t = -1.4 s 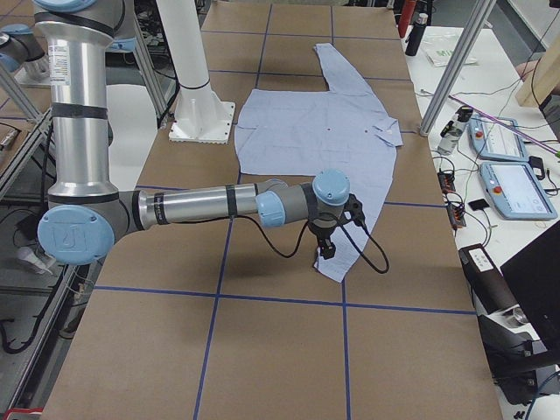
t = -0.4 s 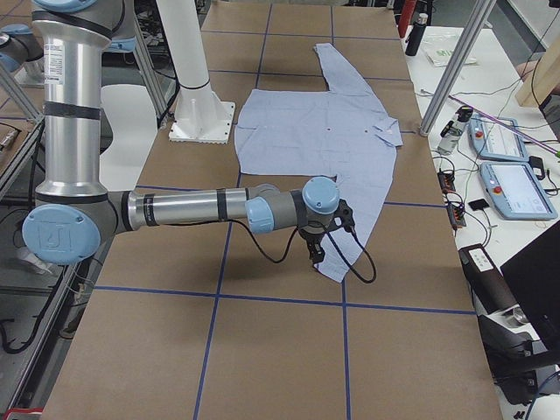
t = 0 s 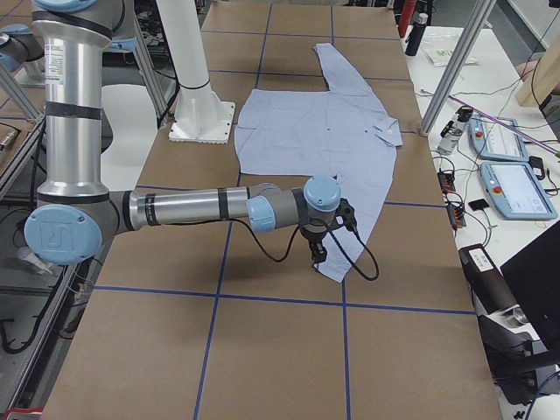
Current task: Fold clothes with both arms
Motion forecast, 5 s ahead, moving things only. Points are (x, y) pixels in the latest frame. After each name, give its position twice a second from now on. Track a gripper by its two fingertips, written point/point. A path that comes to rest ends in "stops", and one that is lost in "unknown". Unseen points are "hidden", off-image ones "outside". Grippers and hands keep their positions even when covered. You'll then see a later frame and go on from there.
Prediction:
robot's right gripper: (305, 231)/(314, 257) (307, 237)/(317, 264) (318, 252)/(324, 279) (325, 246)/(322, 271) (329, 251)/(321, 274) (325, 252)/(316, 273) (323, 254)/(314, 273) (323, 255)/(315, 271) (321, 259)/(317, 267) (323, 245)/(322, 247) (335, 203)/(334, 204)

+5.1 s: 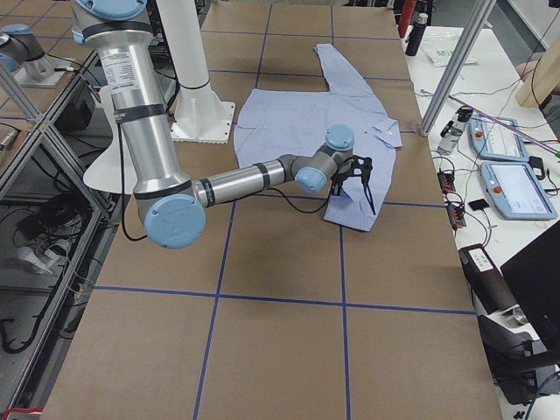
light blue shirt: (326, 141) (325, 137) (323, 134) (322, 130) stops
robot's left gripper: outside outside outside/(322, 2) outside/(323, 3) outside/(323, 3) outside/(323, 3) outside/(322, 3) (330, 5)/(325, 9) (334, 22)/(330, 27) (333, 31)/(331, 37) (331, 37)/(329, 42)
robot's right gripper: (338, 189)/(338, 190) (347, 148)/(346, 149) (349, 123)/(349, 124) (347, 110)/(347, 111) (345, 106)/(345, 107) (343, 103)/(343, 104) (340, 102)/(340, 103) (340, 91)/(338, 102) (339, 83)/(335, 99) (336, 89)/(331, 105) (333, 94)/(328, 111)

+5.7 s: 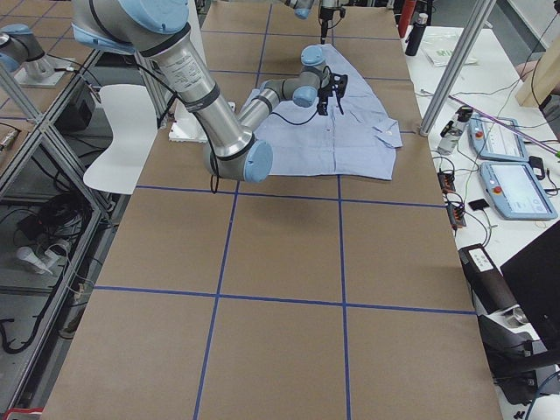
robot's left gripper: (322, 42)/(322, 45) (320, 44)/(320, 46) (319, 46)/(319, 48) (319, 47)/(318, 48) (320, 47)/(320, 47) (332, 45)/(332, 45) (339, 68)/(339, 68) (338, 97)/(338, 97) (332, 111)/(332, 111) (323, 119)/(324, 119) (318, 117)/(325, 116)
robot's right gripper: (331, 97)/(326, 115) (331, 99)/(326, 116) (330, 100)/(325, 118) (329, 101)/(324, 119) (329, 108)/(323, 127) (333, 129)/(328, 149) (336, 148)/(331, 168) (336, 159)/(332, 180) (336, 159)/(332, 180) (334, 160)/(330, 181) (328, 159)/(323, 180)

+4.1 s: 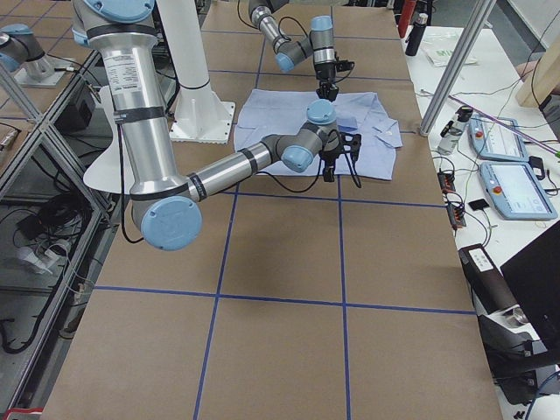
robot's left gripper: (329, 114)/(330, 114) (321, 120)/(324, 120) (316, 112)/(325, 111) (312, 88)/(321, 85) (316, 81)/(324, 78) stops
robot's right gripper: (336, 159)/(331, 180) (333, 160)/(328, 181) (324, 156)/(319, 177) (300, 141)/(289, 160) (264, 150)/(252, 166) (254, 156)/(242, 171) (253, 158)/(241, 173) (252, 159)/(239, 174) (250, 161)/(238, 174) (248, 164)/(241, 173) (245, 167)/(245, 167)

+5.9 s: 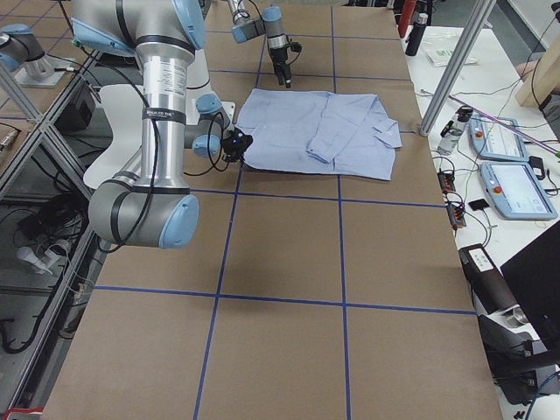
light blue shirt: (317, 134) (317, 134) (317, 134) (317, 134) (317, 134) (316, 133) (316, 132) (310, 130) (310, 129) (323, 132) (330, 132)
robot's left gripper: (284, 86)/(290, 88) (267, 86)/(272, 92) (258, 88)/(263, 95) (254, 90)/(259, 96) (253, 91)/(258, 96) (255, 91)/(255, 92) (253, 89)/(253, 89) (242, 78)/(242, 78) (250, 68)/(250, 68) (284, 77)/(284, 77) (321, 76)/(321, 76)
robot's right gripper: (243, 162)/(243, 162) (243, 162)/(243, 162) (243, 161)/(243, 162) (243, 161)/(243, 162) (243, 161)/(243, 162) (243, 161)/(243, 162) (243, 159)/(243, 159) (236, 152)/(236, 152) (246, 148)/(246, 148) (285, 139)/(285, 139) (328, 138)/(328, 138)

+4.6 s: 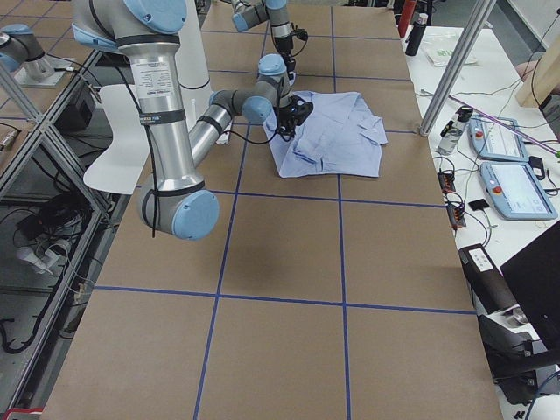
light blue shirt: (325, 133) (330, 132) (336, 130) (340, 130) stops
robot's left gripper: (290, 79)/(290, 79) (324, 75)/(324, 75) (336, 74)/(337, 74) (350, 81)/(350, 81) (359, 86)/(359, 87) (362, 89)/(365, 90) (367, 81)/(371, 83) (359, 72)/(363, 73) stops
robot's right gripper: (292, 137)/(292, 137) (332, 139)/(332, 139) (352, 147)/(352, 147) (364, 153)/(363, 153) (369, 162)/(369, 163) (373, 162)/(371, 165) (378, 147)/(369, 162) (349, 148)/(337, 164) (329, 158)/(316, 174) (321, 162)/(308, 178) (315, 164)/(305, 177)

